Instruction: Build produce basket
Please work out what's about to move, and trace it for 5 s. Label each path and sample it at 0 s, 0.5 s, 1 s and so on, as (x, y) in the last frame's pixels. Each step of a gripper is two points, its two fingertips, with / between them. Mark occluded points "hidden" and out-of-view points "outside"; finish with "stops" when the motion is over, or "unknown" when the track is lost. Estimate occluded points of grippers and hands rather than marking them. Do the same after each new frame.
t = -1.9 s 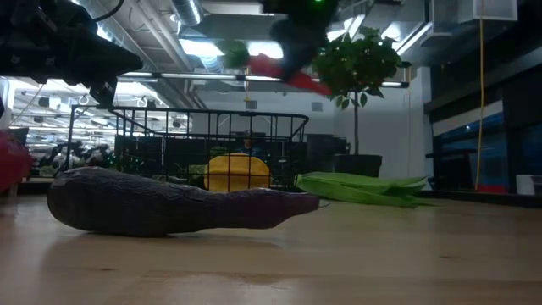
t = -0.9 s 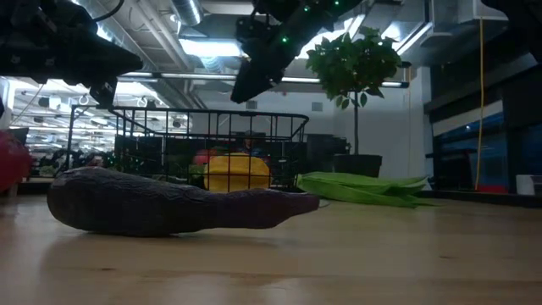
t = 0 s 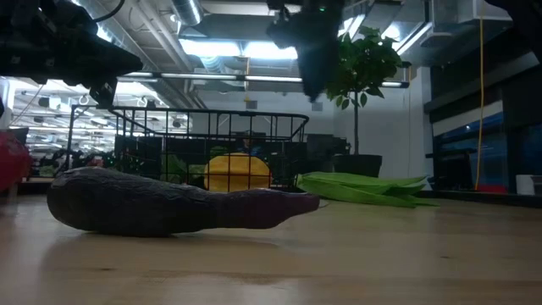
robot's left gripper: (141, 61)/(139, 58) (141, 61)/(139, 58) (138, 28)/(136, 24) outside outside outside outside outside outside outside outside
robot's right gripper: (307, 98)/(312, 103) (377, 135)/(370, 136) (514, 154)/(487, 150) (529, 167)/(511, 163) (494, 167)/(479, 167) (481, 165)/(466, 167) (474, 164)/(462, 167) (471, 163)/(457, 166) (466, 162)/(452, 166) stops

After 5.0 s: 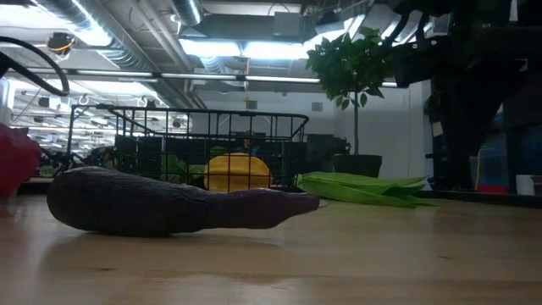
pink dragon fruit: (7, 160) (3, 152) (4, 102) (97, 23) (181, 43) (222, 113) (178, 132) (161, 135) (161, 136) (164, 136) (172, 139)
robot's left gripper: outside outside outside outside (195, 37)/(195, 37) (216, 87)/(218, 88) (224, 74)/(226, 76) (176, 62)/(178, 64) (153, 80)/(154, 79) (143, 103)/(144, 103) (182, 94)/(186, 92)

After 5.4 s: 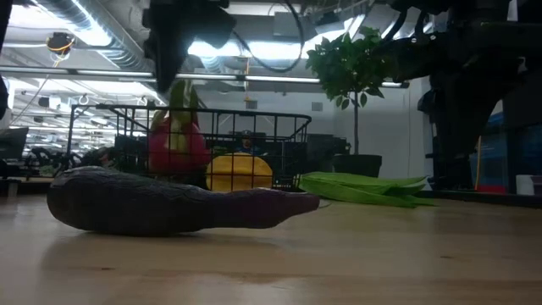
pink dragon fruit: (179, 141) (183, 141) (185, 141) (185, 141) (186, 141) (187, 140) (214, 125) (245, 126) (252, 131) (262, 139) (258, 140)
robot's left gripper: (168, 92)/(171, 85) (226, 102)/(231, 100) (206, 98)/(202, 96) (219, 111)/(214, 111) (217, 111)/(215, 111) (216, 108)/(216, 108) (240, 76)/(240, 76) (270, 70)/(270, 70) (281, 68)/(281, 70) (270, 68)/(273, 71) (263, 112)/(265, 115)

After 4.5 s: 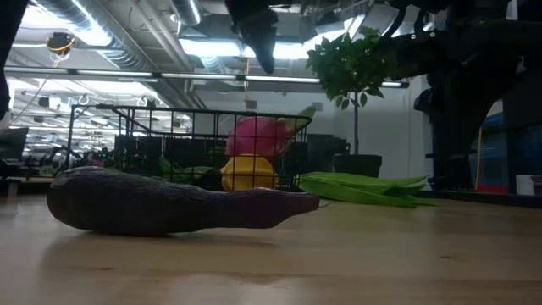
orange carrot with green leaves: (218, 177) (218, 177) (218, 177) (218, 177) (218, 177) (218, 177) (218, 177) (216, 177) (200, 177) (182, 176) (182, 176)
pink dragon fruit: (262, 139) (258, 140) (258, 140) (257, 140) (257, 141) (257, 141) (257, 141) (253, 140) (230, 139) (195, 138) (182, 138)
black wire basket: (212, 152) (212, 152) (212, 152) (212, 152) (212, 152) (212, 152) (212, 152) (210, 152) (196, 152) (179, 152) (179, 152)
yellow star fruit: (249, 175) (249, 175) (249, 175) (250, 175) (250, 175) (250, 175) (250, 175) (247, 175) (233, 175) (218, 175) (221, 175)
robot's left gripper: (270, 68)/(273, 71) (263, 112)/(265, 115) (184, 91)/(187, 95) (274, 68)/(279, 67) (268, 113)/(273, 114) (184, 96)/(186, 100) (270, 92)/(274, 92) (264, 115)/(269, 115) (218, 118)/(222, 120) (204, 112)/(206, 113) (175, 93)/(180, 95)

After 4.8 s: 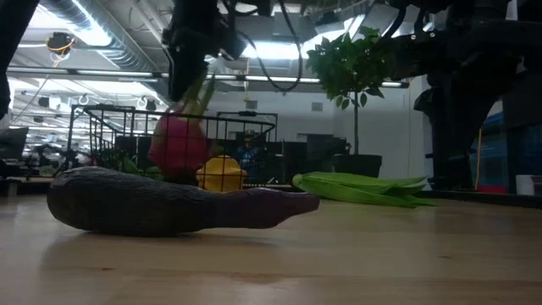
orange carrot with green leaves: (182, 176) (182, 176) (182, 176) (182, 176) (186, 177) (206, 178) (217, 177) stops
pink dragon fruit: (181, 138) (183, 138) (184, 137) (184, 137) (190, 137) (215, 136) (214, 134) (213, 134) (213, 134) (213, 134) (223, 112)
black wire basket: (179, 152) (179, 152) (179, 152) (179, 152) (185, 152) (212, 152) stops
yellow star fruit: (221, 175) (221, 175) (221, 175) (221, 175) (226, 175) (250, 176) (257, 175) stops
robot's left gripper: (178, 100)/(180, 103) (173, 74)/(179, 75) (168, 39)/(172, 37) (170, 11)/(175, 11) stops
robot's right gripper: (457, 159)/(441, 163) (458, 159)/(441, 163) (311, 79)/(307, 83) (257, 104)/(257, 99) (257, 158)/(256, 147) (267, 142)/(272, 138) (252, 130)/(265, 134) (232, 103)/(244, 108) (240, 98)/(252, 100) (239, 101)/(241, 101) (238, 84)/(238, 84)

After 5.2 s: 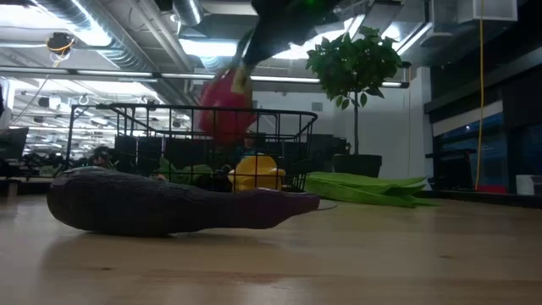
pink dragon fruit: (228, 102) (241, 117) (253, 133) (264, 146) (267, 148) stops
robot's left gripper: (170, 9)/(174, 9) (170, 9)/(173, 9) (170, 9)/(173, 9) (169, 9)/(173, 9) (169, 9)/(173, 9) (169, 9)/(173, 9) (166, 11)/(169, 9) (135, 33)/(136, 30) (138, 32)/(141, 30) (140, 30)/(143, 27) (190, 75)/(184, 58)
robot's right gripper: (245, 68)/(245, 68) (268, 96)/(268, 96) (272, 120)/(272, 120) (273, 119)/(273, 118) (278, 122)/(278, 121) (276, 120)/(279, 119) (308, 76)/(308, 82) (465, 110)/(447, 110) (457, 87)/(452, 98) (444, 124)/(444, 133) (446, 126)/(445, 134)

